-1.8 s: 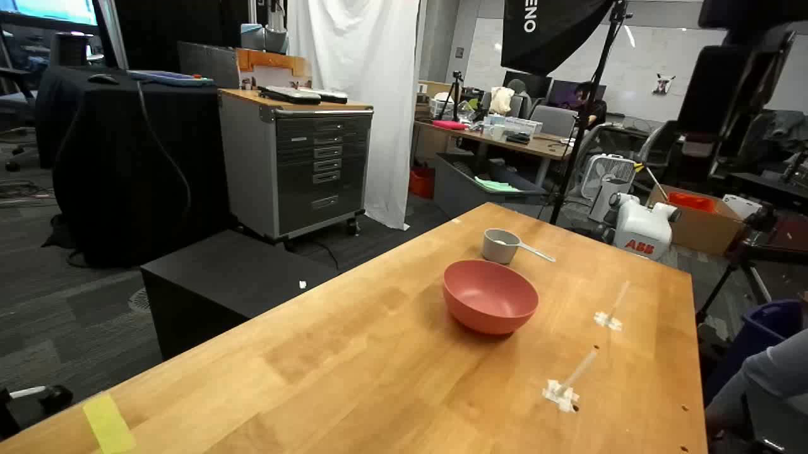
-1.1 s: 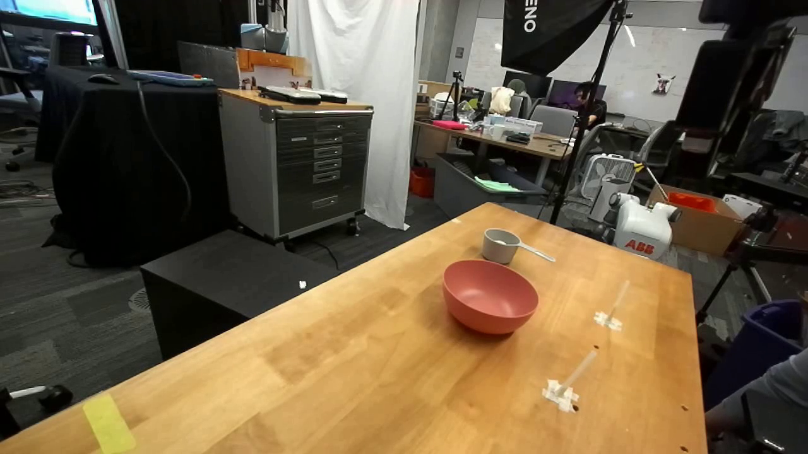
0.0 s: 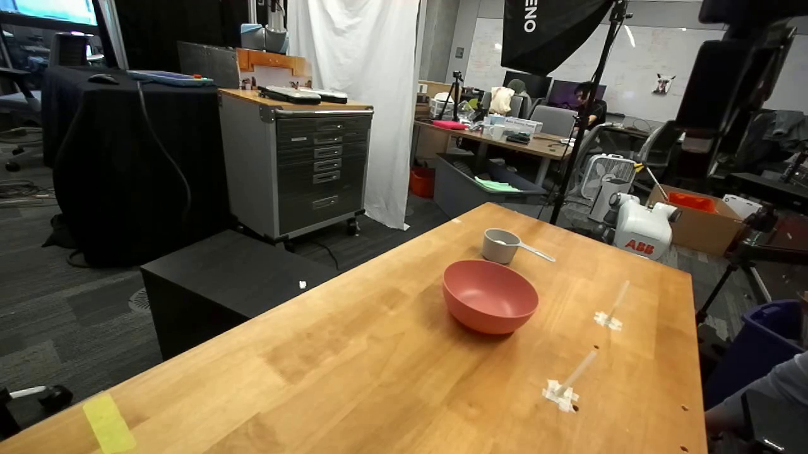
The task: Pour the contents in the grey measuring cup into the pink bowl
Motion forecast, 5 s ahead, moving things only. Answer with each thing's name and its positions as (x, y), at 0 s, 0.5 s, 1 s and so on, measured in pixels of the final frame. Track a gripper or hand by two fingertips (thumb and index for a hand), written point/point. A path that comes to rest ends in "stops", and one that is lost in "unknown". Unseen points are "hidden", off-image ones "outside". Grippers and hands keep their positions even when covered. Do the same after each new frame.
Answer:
operator's hand: outside outside outside (797, 136)/(794, 150) (788, 142)/(784, 156) (769, 153)/(763, 166) (776, 143)/(774, 155) outside outside outside outside
gripper: (720, 149)/(688, 175) (711, 149)/(677, 171) (686, 119)/(645, 131) (632, 96)/(590, 103) (599, 97)/(559, 104) (581, 105)/(546, 112) (571, 116)/(541, 125) (568, 116)/(539, 124) (570, 120)/(543, 130) (564, 158)/(541, 170) (560, 182)/(537, 195)

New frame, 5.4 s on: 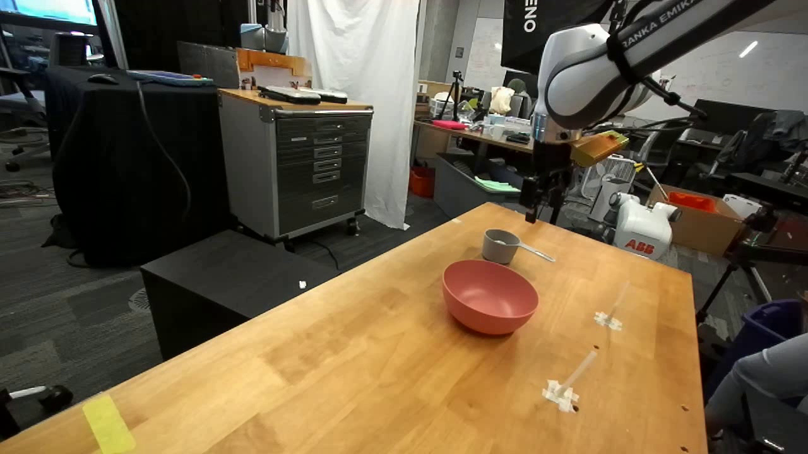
gripper: (555, 207)/(533, 221) (556, 230)/(535, 245) (562, 235)/(541, 250) (562, 242)/(541, 258) (558, 243)/(537, 259) (551, 248)/(536, 259) (544, 257)/(540, 261) (543, 256)/(538, 259) (541, 253)/(537, 258) (536, 248)/(532, 253) (545, 248)/(542, 255)

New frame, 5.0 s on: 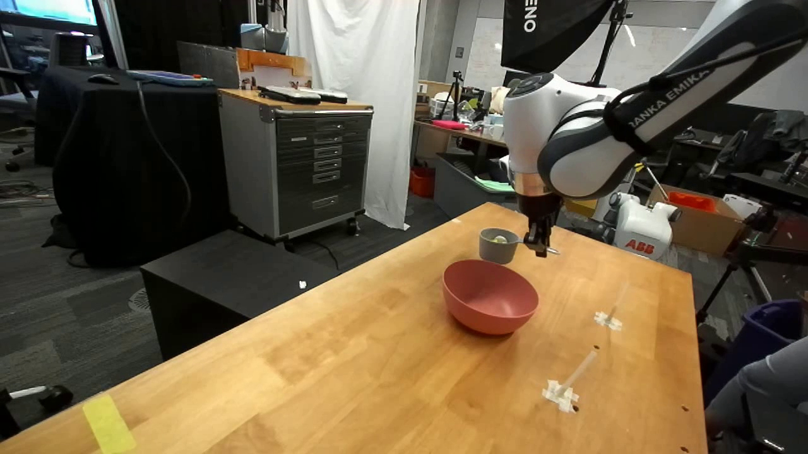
grey measuring cup: (502, 246) (509, 254) (519, 242) (530, 248) (534, 258) (530, 251) (546, 235) (551, 242) (551, 256) (547, 252) hidden
yellow and white discs: (499, 243) (503, 253) (513, 242) (524, 249) (527, 259) (524, 253) (540, 237) (545, 245) (543, 261) (537, 258) hidden
gripper: (545, 248)/(542, 255) (553, 252)/(552, 260) (566, 239)/(565, 248) (581, 243)/(580, 252) (586, 252)/(587, 262) (586, 238)/(586, 250) (602, 216)/(603, 228) (621, 218)/(622, 230) (611, 241)/(613, 253) (599, 223)/(601, 236) (609, 208)/(612, 220)

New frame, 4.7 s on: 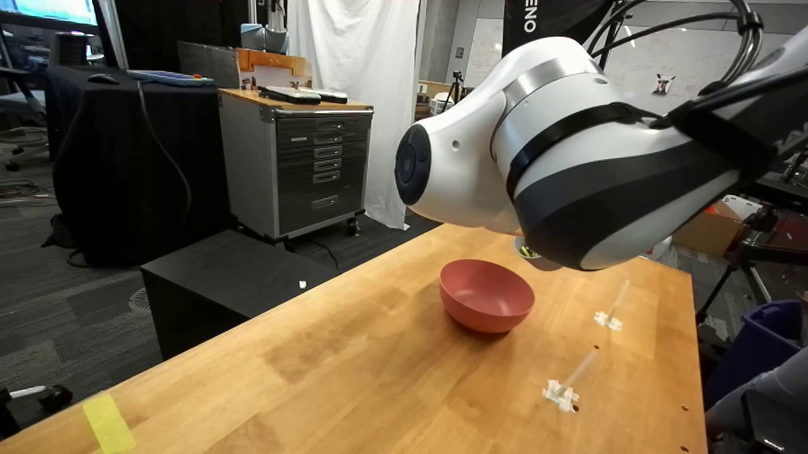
gripper: (602, 213)/(605, 226) (614, 207)/(618, 219) (618, 207)/(622, 219) (615, 204)/(620, 217) (610, 201)/(614, 214) (602, 205)/(607, 218) (598, 206)/(603, 218) (593, 208)/(598, 221) (586, 211)/(592, 223) (579, 205)/(585, 217) (576, 199)/(582, 211)

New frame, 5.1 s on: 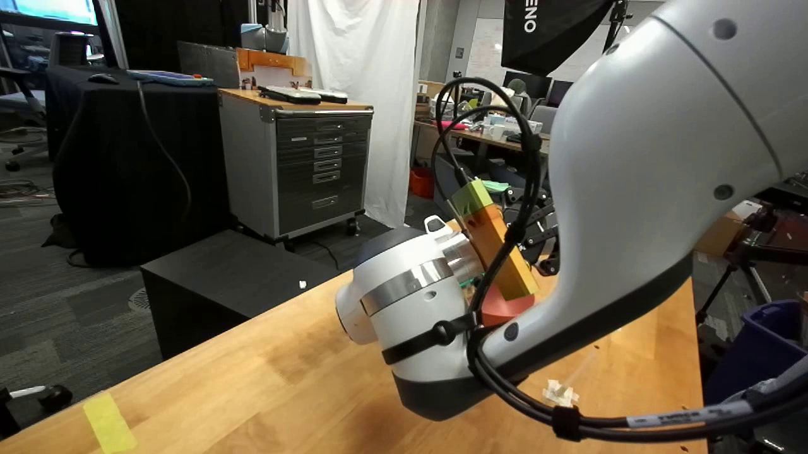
grey measuring cup: hidden hidden hidden hidden hidden hidden hidden hidden hidden (529, 225) (556, 190)
gripper: (575, 198)/(582, 210) (576, 192)/(584, 204) (575, 192)/(582, 203) (573, 188)/(581, 199) (572, 175)/(581, 187) (565, 170)/(574, 181) (559, 162)/(568, 173) (556, 156)/(565, 166) (552, 161)/(562, 171) (555, 163)/(564, 173) (590, 126)/(596, 136)

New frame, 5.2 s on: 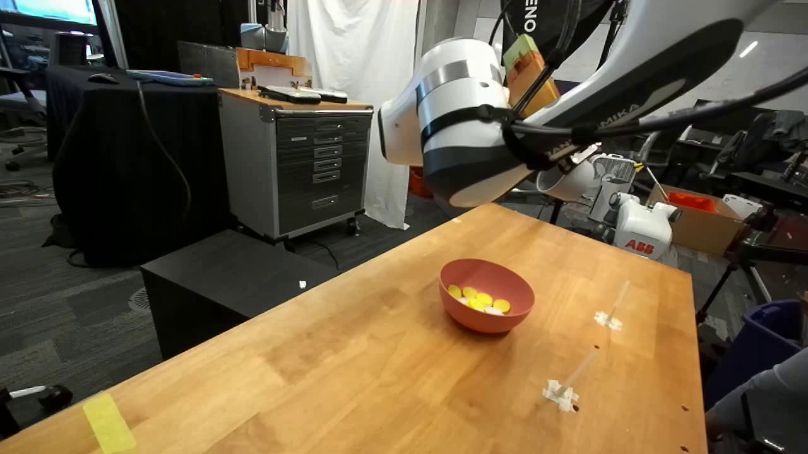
grey measuring cup: (567, 177) (568, 203) (529, 219) (489, 218) (474, 219) (476, 232) (494, 227) (500, 240) (506, 253) (509, 261) (508, 260)
gripper: (602, 128)/(607, 137) (610, 168)/(611, 177) (575, 203)/(573, 211) (525, 218)/(520, 224) (500, 232)/(494, 236) (505, 255)/(499, 259) (531, 250)/(524, 254) (550, 261)/(543, 266) (553, 276)/(547, 280) (559, 271)/(539, 284) (561, 257)/(533, 276)

